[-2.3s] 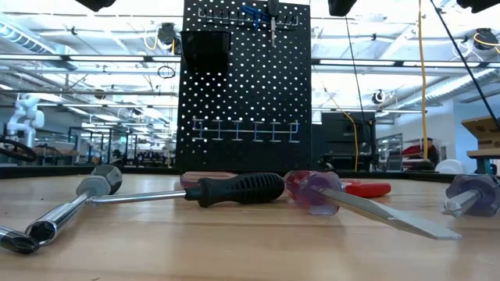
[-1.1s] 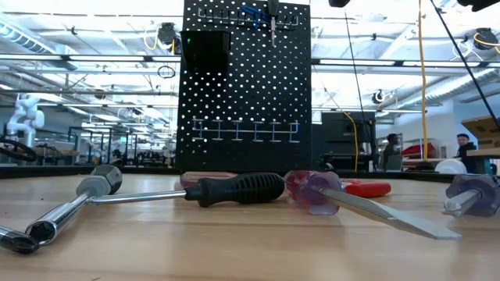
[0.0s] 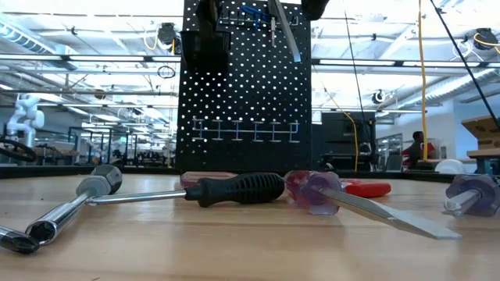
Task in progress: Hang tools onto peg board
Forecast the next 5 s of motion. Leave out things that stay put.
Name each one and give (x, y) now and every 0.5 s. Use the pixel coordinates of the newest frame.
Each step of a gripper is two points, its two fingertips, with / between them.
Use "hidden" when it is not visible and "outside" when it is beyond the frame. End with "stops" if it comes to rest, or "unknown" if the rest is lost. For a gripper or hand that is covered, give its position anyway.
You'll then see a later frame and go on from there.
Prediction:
green and black screwdriver: (277, 6) (274, 9) (272, 14) (292, 11) (325, 1) (312, 1) (303, 3) (295, 6) (290, 10) (290, 16) (290, 24)
robot's left gripper: outside outside outside (260, 16)/outside outside outside outside outside stops
robot's right gripper: outside outside outside outside outside outside outside outside outside outside/(287, 2) (274, 0)/(290, 6)

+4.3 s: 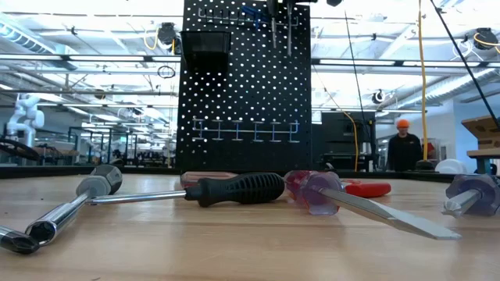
green and black screwdriver: (290, 12) (290, 21) (290, 27) stops
robot's left gripper: outside outside outside outside outside outside outside (133, 19)/(128, 3) (116, 57)/(100, 38) (156, 75)/(145, 63) (179, 95)/(170, 85)
robot's right gripper: outside/(288, 1) outside/(288, 4) (275, 1)/(290, 5) outside outside outside (396, 27)/(377, 56) outside (317, 11)/(300, 46) (314, 135)/(315, 146) (321, 157)/(323, 159)

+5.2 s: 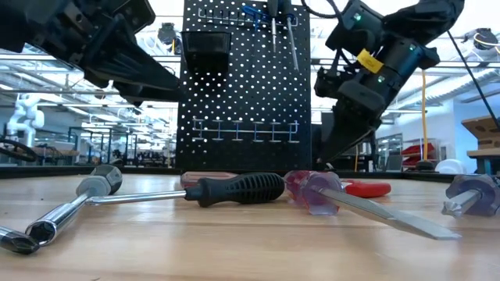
red T-handle hex key: (348, 184) (348, 184) (348, 184) (350, 184) (358, 185) (364, 187) (365, 187) (364, 187) (329, 132) (280, 25) (264, 1)
robot's left gripper: (184, 96)/(176, 85) (182, 97)/(173, 86) (181, 96)/(171, 84) (180, 96)/(170, 83) (180, 94)/(170, 81) (181, 91)/(170, 77) (179, 90)/(168, 76) (179, 91)/(168, 76) (183, 79)/(172, 63) outside outside
robot's right gripper: (321, 160)/(323, 161) (325, 155)/(320, 151) (342, 168)/(326, 161) (338, 186)/(323, 179) (360, 189)/(344, 182) (365, 174)/(351, 168) (379, 181)/(370, 177) (372, 190)/(371, 190) (339, 153)/(339, 153) outside outside

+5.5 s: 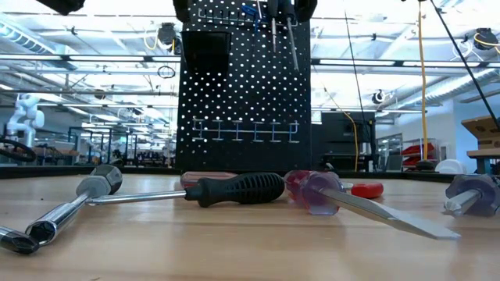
red T-handle hex key: (258, 1) (258, 1) (258, 1) (247, 1) (242, 1) (240, 1) (242, 1) (243, 2) (239, 3) (242, 5) (243, 7)
robot's left gripper: outside outside outside outside outside outside outside outside outside outside (244, 4)/(244, 4)
robot's right gripper: outside outside outside outside (303, 38)/(303, 46) (322, 45)/(322, 49) (324, 39)/(324, 43) stops

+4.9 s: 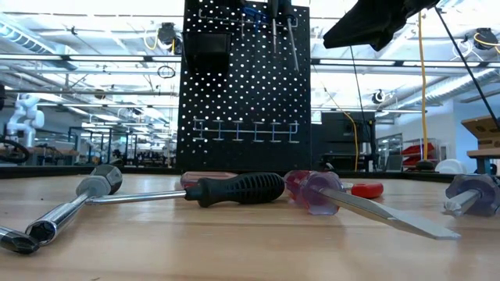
red T-handle hex key: (242, 7) (245, 9) (244, 11) (242, 12) (242, 14) (241, 17) (237, 19) (235, 15) (235, 17) (235, 21) (236, 24)
robot's left gripper: (242, 2)/(242, 2) (244, 4)/(245, 4) (241, 6)/(247, 4) (240, 4)/(246, 3) (238, 7)/(244, 6) (235, 7)/(241, 6) (225, 5)/(231, 5) (222, 3)/(228, 2) (220, 3)/(226, 3) (221, 7)/(226, 7) (218, 7)/(222, 6)

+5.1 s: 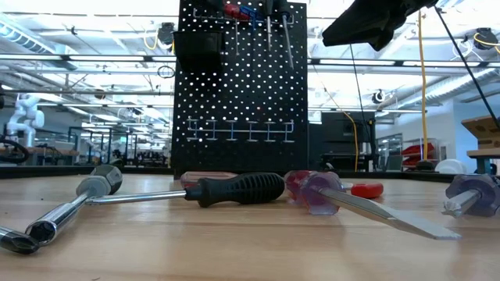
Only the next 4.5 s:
robot's left gripper: (217, 7)/(221, 6) outside outside (217, 3)/(222, 2) (218, 8)/(222, 8) outside outside (170, 15)/(167, 8) (175, 21)/(173, 14) (174, 17)/(171, 10)
robot's right gripper: (324, 38)/(324, 43) (323, 37)/(324, 42) (322, 35)/(323, 41) (323, 36)/(323, 41) (323, 35)/(323, 41) (323, 36)/(323, 41) (322, 37)/(323, 43) (305, 86)/(304, 93) (320, 159)/(326, 161) (323, 193)/(329, 192)

